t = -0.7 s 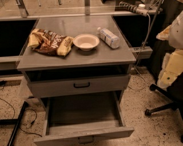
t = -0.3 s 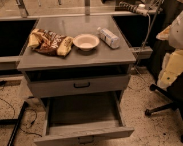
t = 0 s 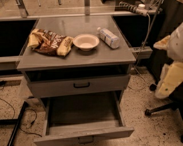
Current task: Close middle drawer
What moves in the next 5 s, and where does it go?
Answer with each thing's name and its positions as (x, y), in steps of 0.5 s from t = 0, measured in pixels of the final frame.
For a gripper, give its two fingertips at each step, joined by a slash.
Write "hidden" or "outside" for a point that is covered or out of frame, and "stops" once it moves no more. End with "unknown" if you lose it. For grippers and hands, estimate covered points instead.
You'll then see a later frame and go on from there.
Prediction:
robot gripper with yellow fingers: (154, 46)/(158, 97) (142, 69)/(145, 114) (133, 90)/(134, 115) (128, 104)/(128, 112) (126, 107)/(127, 112) (119, 115)/(119, 118) (117, 117)/(117, 120) (117, 118)/(117, 120) (115, 122)/(116, 125) (111, 131)/(111, 134) (107, 135)/(107, 138)

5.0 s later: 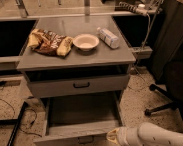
grey wooden drawer with black handle: (84, 120) (84, 120) (84, 120) (84, 120) (84, 119) (83, 110) (82, 104) (82, 100) stops
robot gripper with yellow fingers: (107, 135)/(107, 138) (105, 137)/(105, 140) (104, 137)/(104, 140) (104, 137)/(104, 142) (104, 135)/(103, 145) (103, 124)/(101, 142) (98, 117)/(97, 127) (95, 108)/(95, 111) (99, 104)/(99, 107) (103, 108)/(103, 111) (105, 115)/(105, 118)

